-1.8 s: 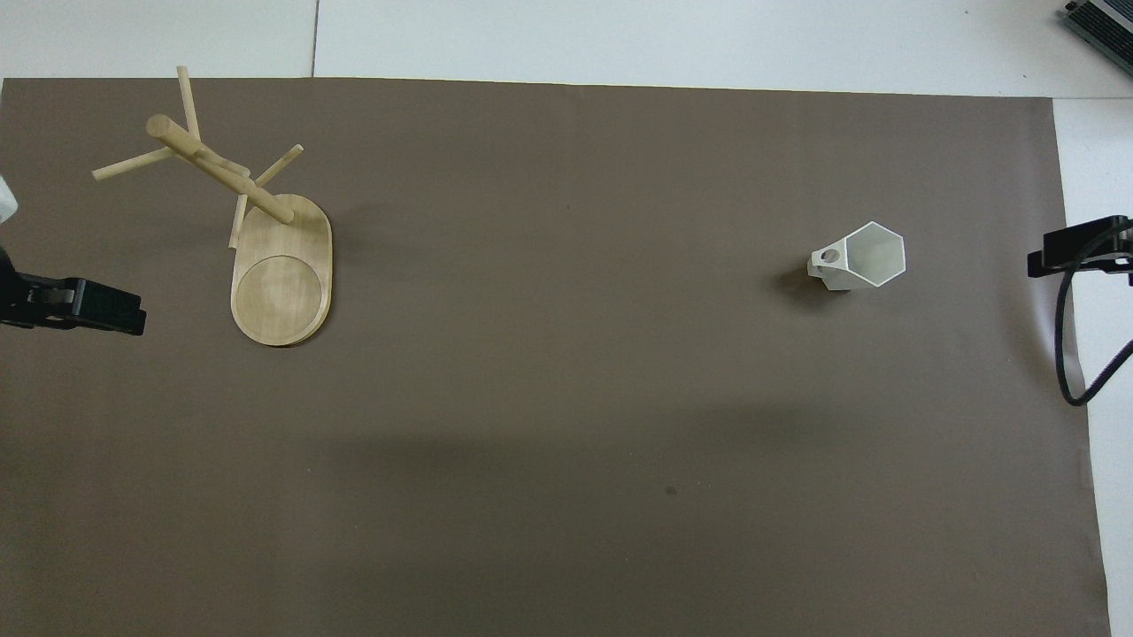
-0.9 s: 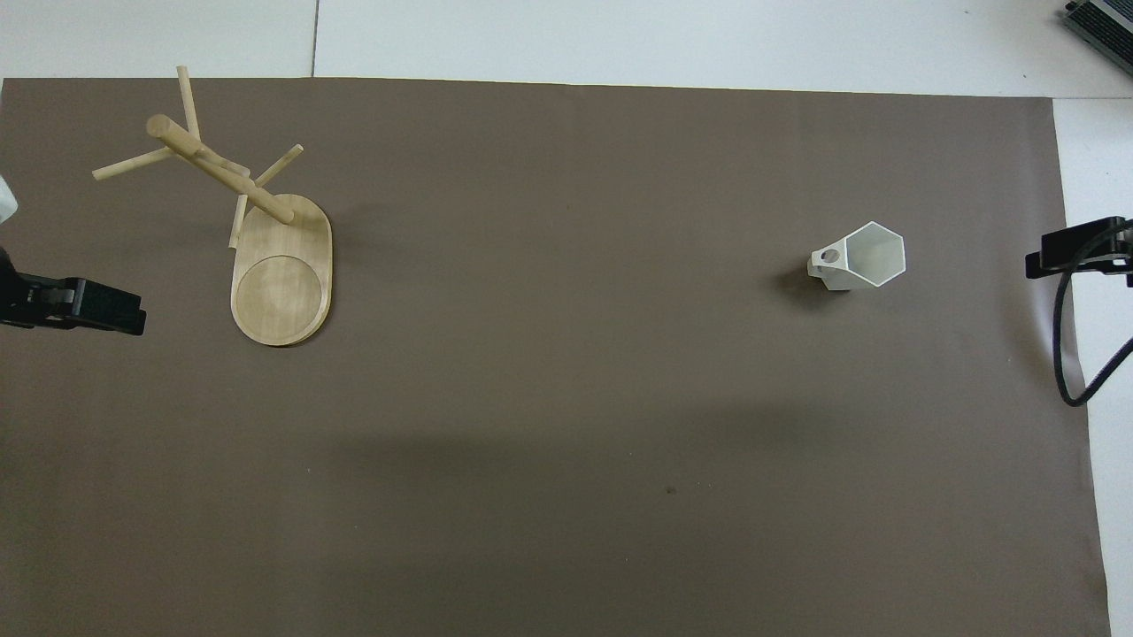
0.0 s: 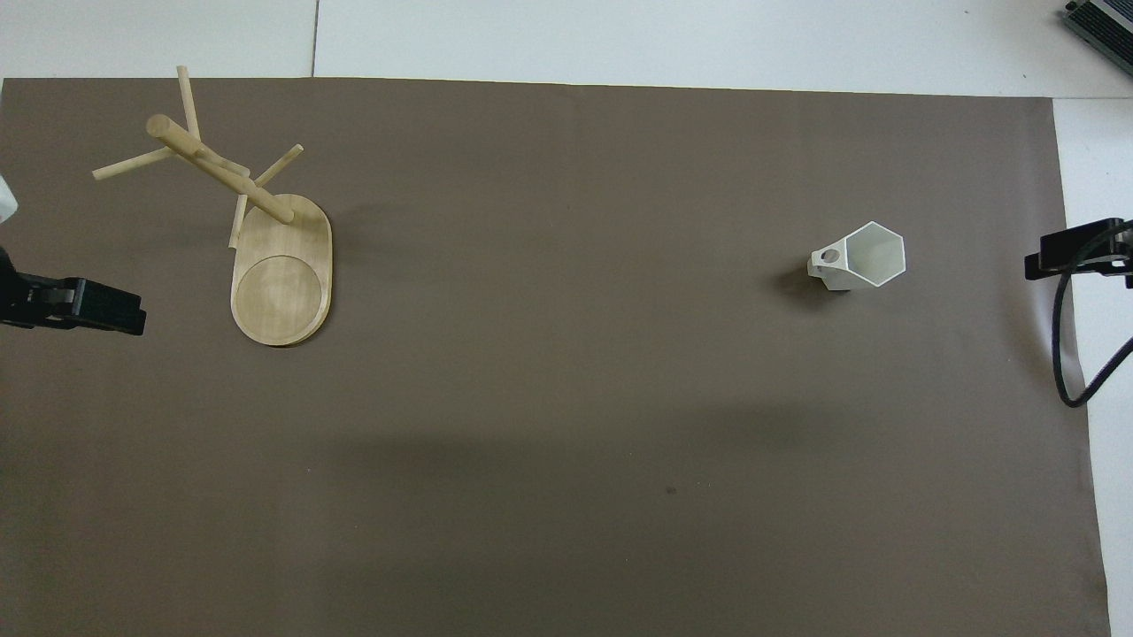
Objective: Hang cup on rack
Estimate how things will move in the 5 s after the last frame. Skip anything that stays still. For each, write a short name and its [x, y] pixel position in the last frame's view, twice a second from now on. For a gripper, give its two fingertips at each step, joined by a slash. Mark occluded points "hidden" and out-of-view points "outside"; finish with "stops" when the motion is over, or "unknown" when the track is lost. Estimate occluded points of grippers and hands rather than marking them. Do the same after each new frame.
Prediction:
robot's right gripper: outside/[1060, 265] outside/[1060, 265] outside/[1060, 265] outside/[1060, 259] outside/[1045, 247] [1116, 256]/[1023, 247] [1077, 262]/[992, 253] [1010, 255]/[934, 248] [958, 255]/[889, 251] [947, 260]/[880, 256] [944, 265]/[878, 260]

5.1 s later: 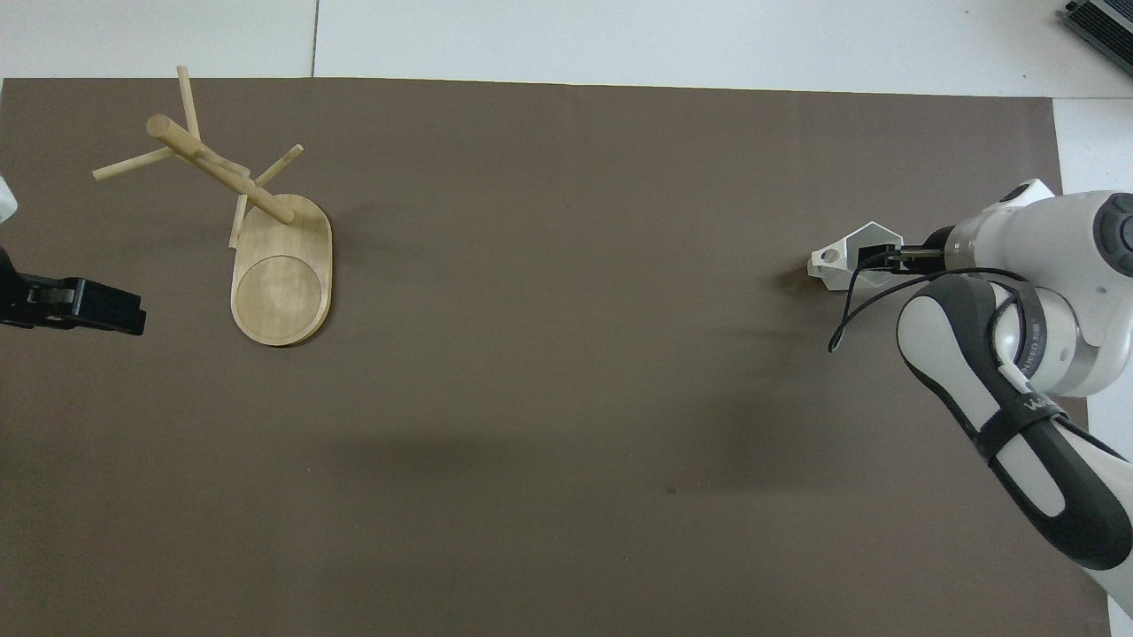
white hexagonal cup: [860, 257] [860, 257] [861, 257] [864, 257] [866, 257] [866, 257] [870, 250] [880, 239] [896, 228] [910, 228] [944, 251]
robot's left gripper: [133, 322]/[29, 317] [133, 322]/[29, 317] [133, 322]/[29, 317] [134, 322]/[31, 317] [137, 293]/[34, 287] [145, 298]/[42, 307] [162, 315]/[60, 346] [211, 322]/[135, 395] [256, 337]/[208, 433] [269, 327]/[241, 433] [299, 324]/[279, 431]
robot's right gripper: [944, 265]/[878, 261] [934, 266]/[884, 262] [920, 264]/[894, 262] [913, 264]/[900, 263] [909, 263]/[904, 263] [909, 262]/[906, 262] [913, 257]/[910, 257] [925, 244]/[921, 244] [945, 232]/[942, 232] [975, 232]/[971, 232] [1014, 255]/[1010, 255]

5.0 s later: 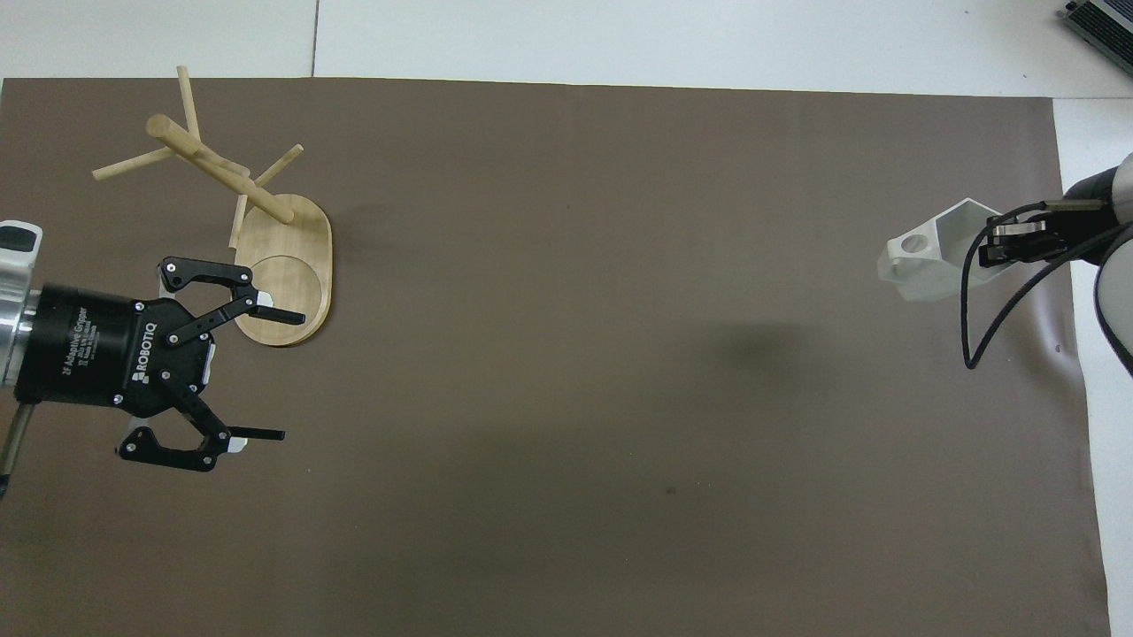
white hexagonal cup: [944, 251] [961, 257] [945, 254] [831, 262] [737, 271] [684, 273] [610, 273] [550, 279] [497, 272] [464, 269] [460, 273]
robot's left gripper: [299, 323]/[279, 431] [310, 306]/[299, 413] [316, 301]/[309, 405] [327, 279]/[327, 382] [378, 258]/[390, 353] [417, 261]/[430, 350] [447, 263]/[458, 354] [464, 253]/[480, 344] [493, 267]/[505, 362] [461, 256]/[471, 352] [442, 245]/[451, 343]
robot's right gripper: [1013, 255]/[1009, 255] [1033, 260]/[1029, 259] [992, 256]/[988, 256] [866, 260]/[863, 259] [787, 281]/[784, 281] [743, 281]/[740, 281] [653, 290]/[649, 288] [602, 302]/[598, 300] [530, 298]/[526, 295] [519, 298]/[515, 295] [514, 302]/[510, 300]

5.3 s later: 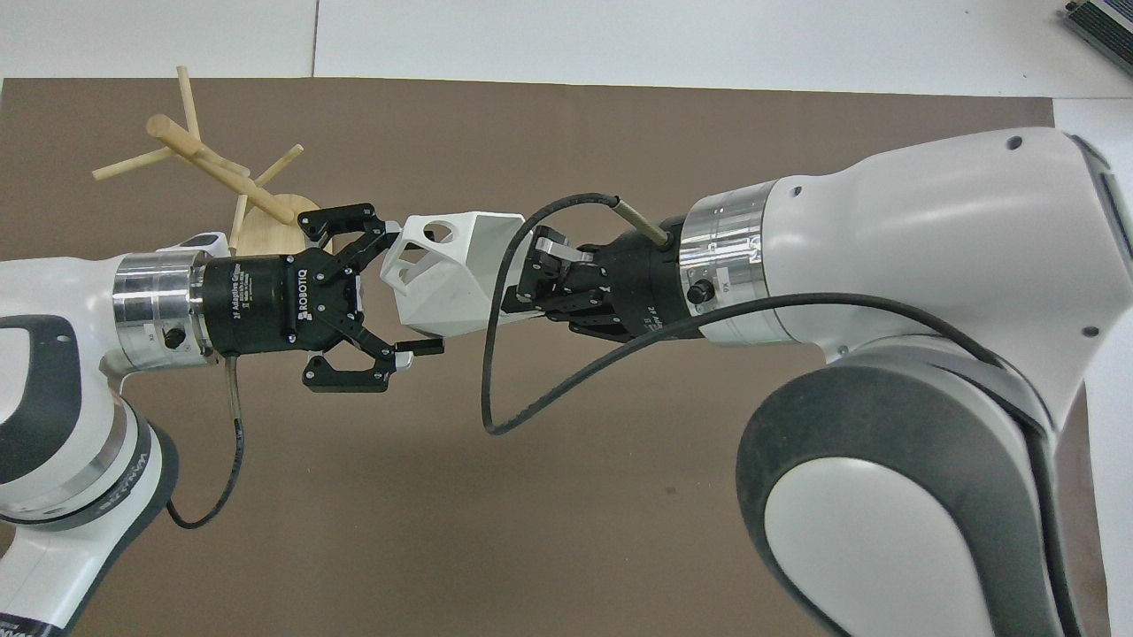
white hexagonal cup: [460, 274] [464, 270] [457, 270] [450, 277] [429, 285] [378, 270] [340, 247] [315, 222] [299, 214] [298, 212] [296, 202]
robot's left gripper: [432, 240]/[440, 339] [441, 255]/[447, 330] [440, 257]/[446, 331] [417, 264]/[423, 336] [396, 284]/[402, 351] [340, 266]/[359, 319] [302, 260]/[334, 297] [281, 244]/[322, 274] [266, 242]/[309, 266] [260, 230]/[304, 254] [261, 217]/[306, 241]
robot's right gripper: [514, 303]/[510, 300] [519, 299]/[515, 296] [519, 300]/[513, 296] [547, 318]/[489, 278] [565, 325]/[484, 276] [592, 313]/[510, 276] [683, 283]/[598, 276] [828, 241]/[744, 242] [906, 227]/[817, 234] [977, 225]/[884, 236] [989, 247]/[896, 257]

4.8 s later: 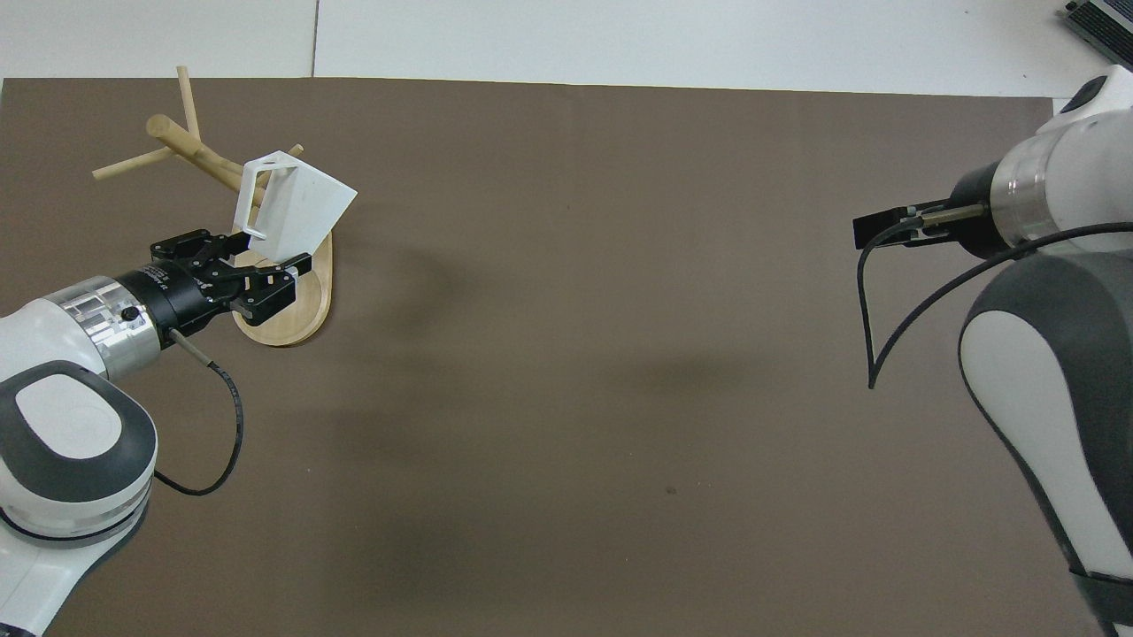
white hexagonal cup: [297, 209] [294, 193] [288, 181] [282, 178] [267, 172] [255, 174] stops
robot's left gripper: [259, 221]/[305, 246] [257, 211]/[304, 235] [252, 206]/[299, 229] [247, 206]/[294, 225] [236, 205]/[284, 219] [213, 204]/[277, 220] [159, 195]/[228, 209] [144, 203]/[213, 238] [110, 204]/[170, 268] [107, 210]/[130, 294] [110, 206]/[104, 292]
robot's right gripper: [987, 235]/[894, 245] [991, 256]/[897, 262] [1024, 280]/[928, 272] [1083, 297]/[981, 282] [1113, 298]/[1011, 282] outside/[1041, 286] outside/[1044, 287] outside/[1039, 288] stops

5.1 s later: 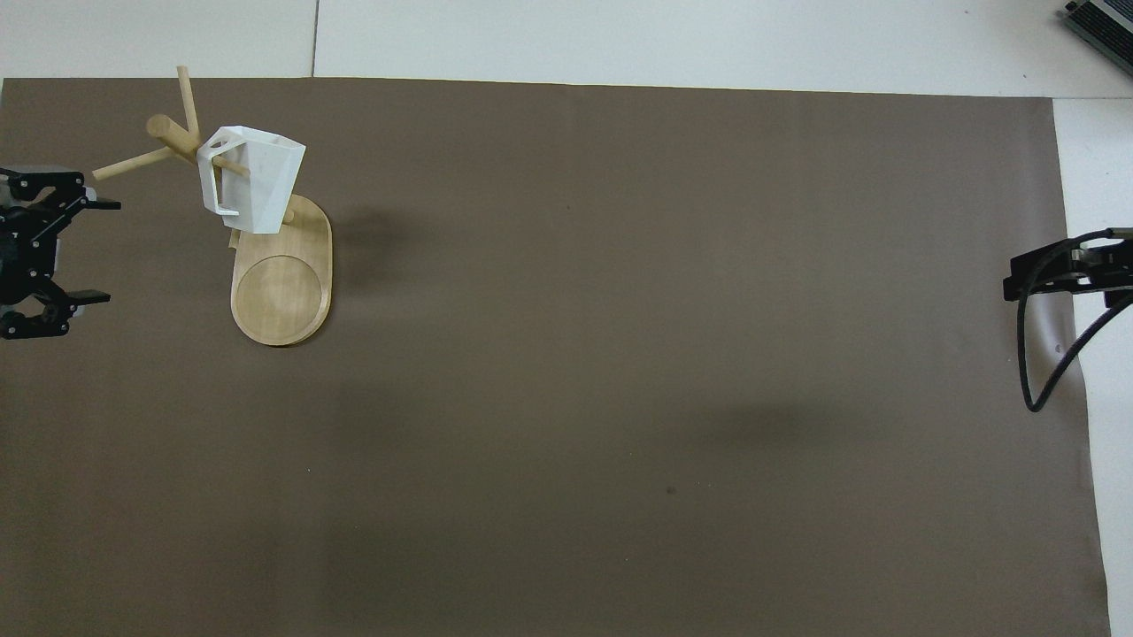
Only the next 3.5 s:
robot's left gripper: [107, 207]/[93, 292] [101, 228]/[46, 295] [46, 259]/outside [53, 291]/outside [77, 308]/outside [86, 309]/outside [100, 303]/outside [111, 306]/[2, 304]
robot's right gripper: outside/[1036, 288] [1131, 294]/[1031, 288] [1109, 291]/[1008, 288] [1109, 291]/[1008, 288] [1109, 291]/[1009, 288] [1108, 291]/[1007, 288] [1121, 294]/[1020, 290] outside/[1037, 290]

